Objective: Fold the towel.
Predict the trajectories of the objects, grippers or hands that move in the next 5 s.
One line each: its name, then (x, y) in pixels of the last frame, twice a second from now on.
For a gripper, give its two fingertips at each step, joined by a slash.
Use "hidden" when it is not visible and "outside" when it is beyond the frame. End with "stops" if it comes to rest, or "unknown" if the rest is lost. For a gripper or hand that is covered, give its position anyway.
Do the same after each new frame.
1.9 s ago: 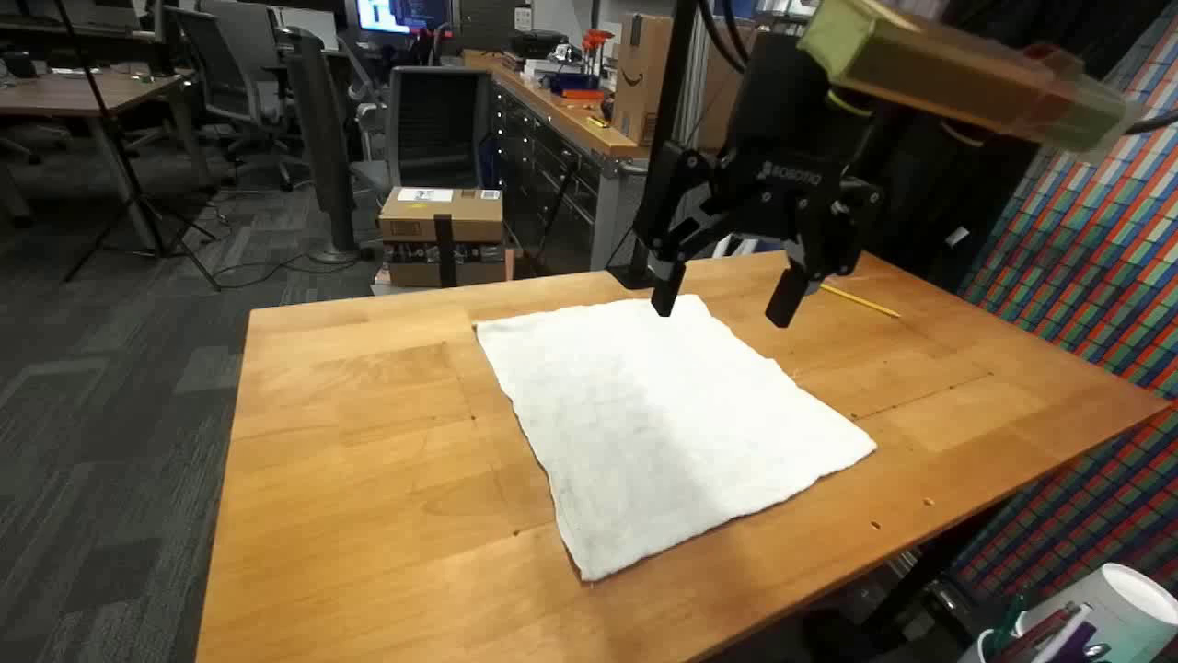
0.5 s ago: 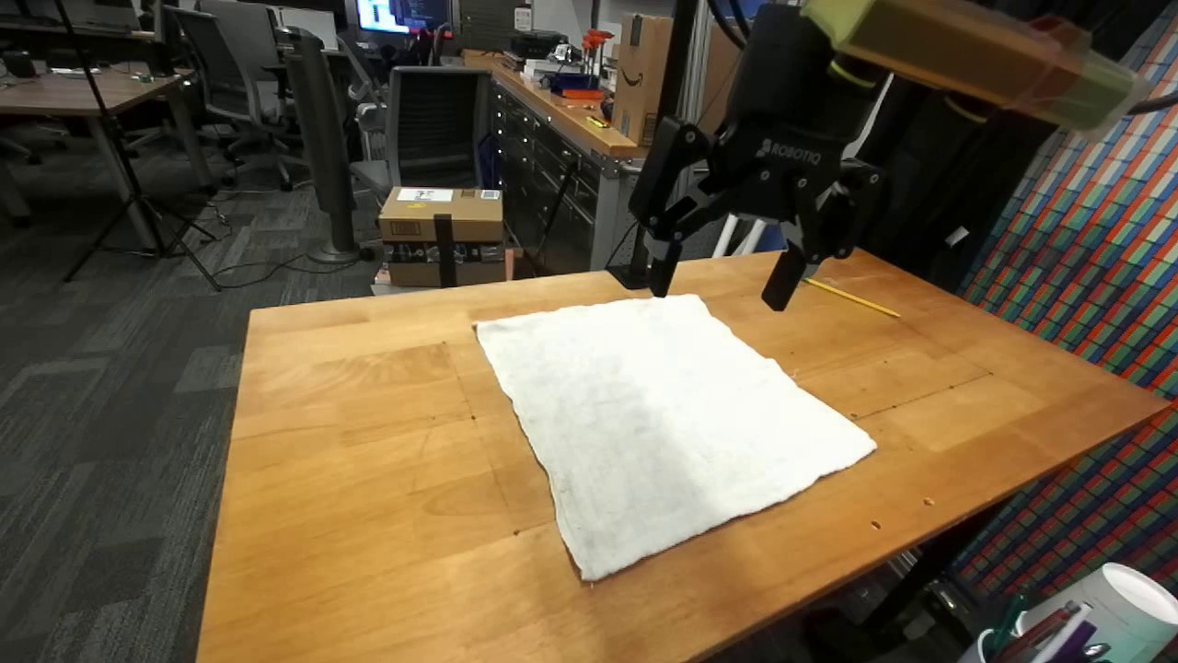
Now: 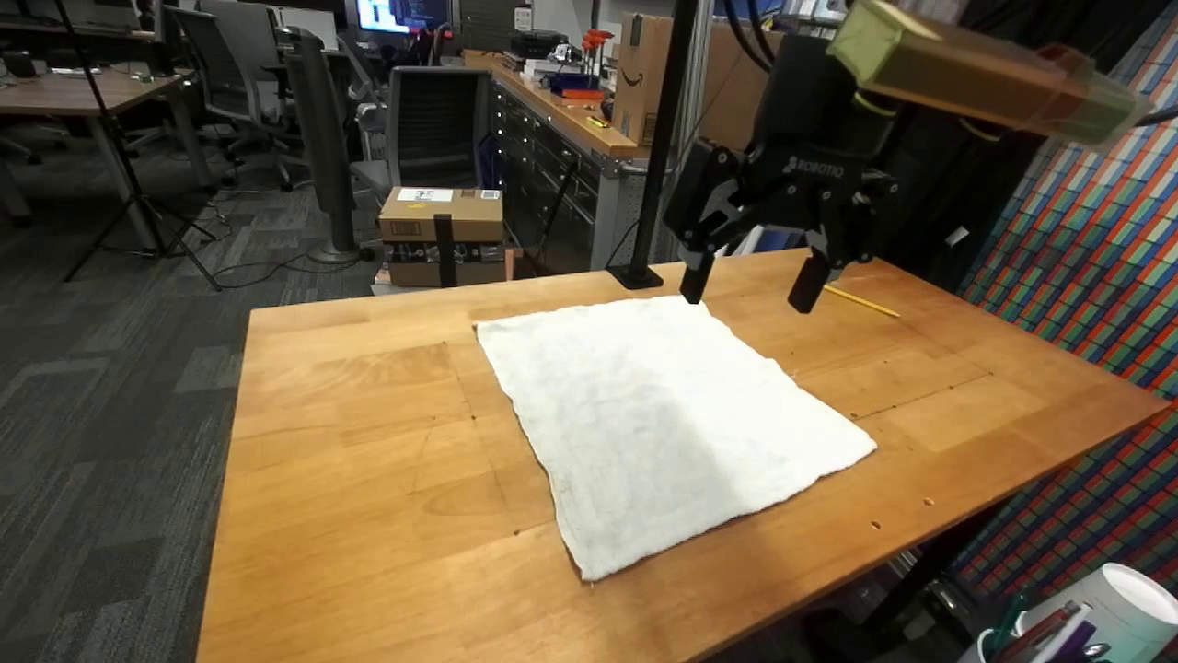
gripper: (794, 306)/(694, 299) (838, 293)/(754, 290) (862, 297)/(790, 300) (859, 325)/(800, 331) (843, 350)/(799, 365) (873, 364)/(835, 379) (894, 404)/(856, 422) (883, 415)/(845, 436) (857, 415)/(819, 439) (850, 432)/(812, 455) (836, 443)/(814, 456)

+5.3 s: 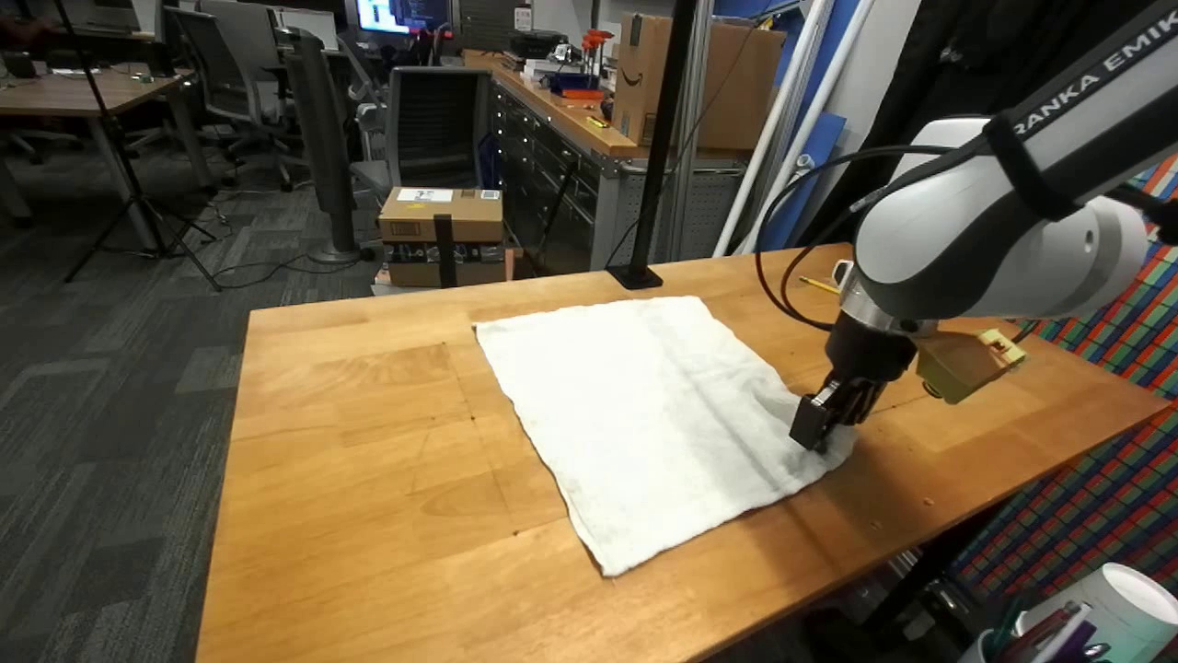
white towel: (659, 414) (645, 418) (627, 418) (605, 418) (589, 414) (581, 408) (576, 405) (572, 403) (569, 404) (559, 405) (554, 405)
gripper: (819, 451)/(813, 455) (786, 449)/(781, 453) (720, 403)/(714, 407) (647, 362)/(640, 364) (578, 347)/(570, 348) (555, 332)/(546, 332) (536, 323)/(528, 324) (504, 333)/(496, 334) (527, 334)/(506, 336) (560, 328)/(507, 333) (572, 315)/(512, 320)

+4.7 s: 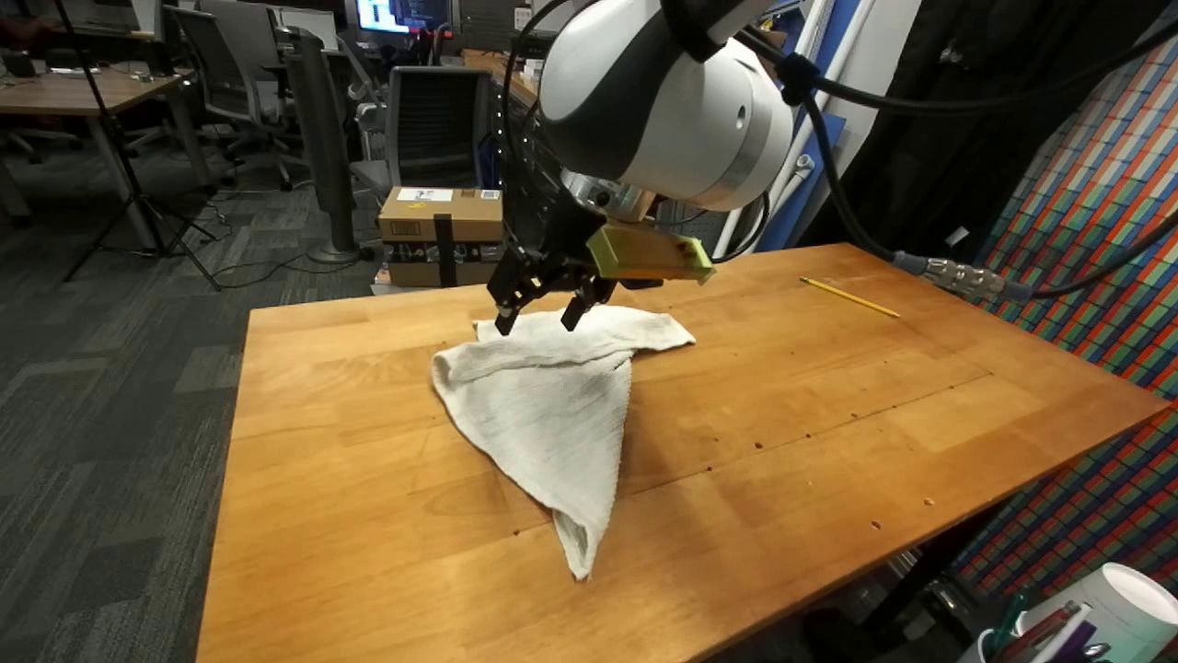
gripper: (564, 326)/(505, 331) (585, 304)/(525, 310) (622, 289)/(565, 297) (635, 299)/(580, 308) (659, 288)/(608, 297) (675, 307)/(624, 315) (669, 324)/(624, 332) (651, 332)/(635, 334) (637, 322)/(633, 323) (600, 273)/(595, 274) (572, 248)/(566, 249)

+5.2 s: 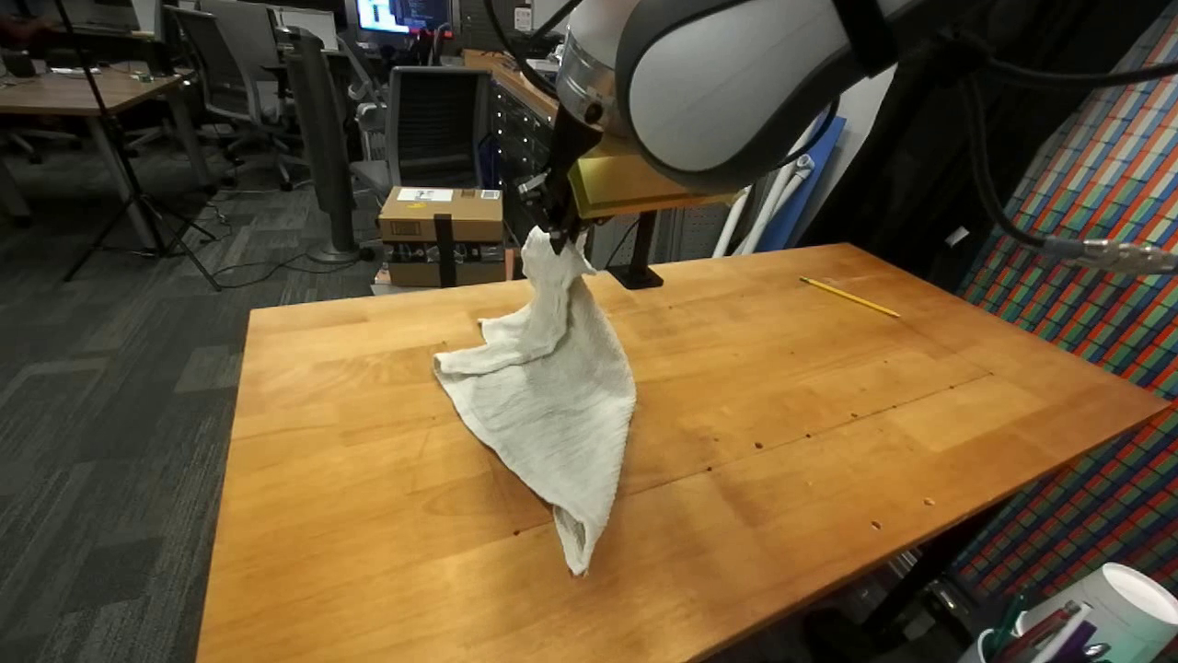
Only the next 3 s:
white towel: (554, 385) (549, 406) (544, 428) (539, 448) stops
gripper: (563, 245)/(557, 246) (580, 255)/(573, 256) (594, 295)/(586, 296) (635, 338)/(602, 346) (676, 344)/(592, 368) (696, 329)/(604, 350) (711, 305)/(618, 317)

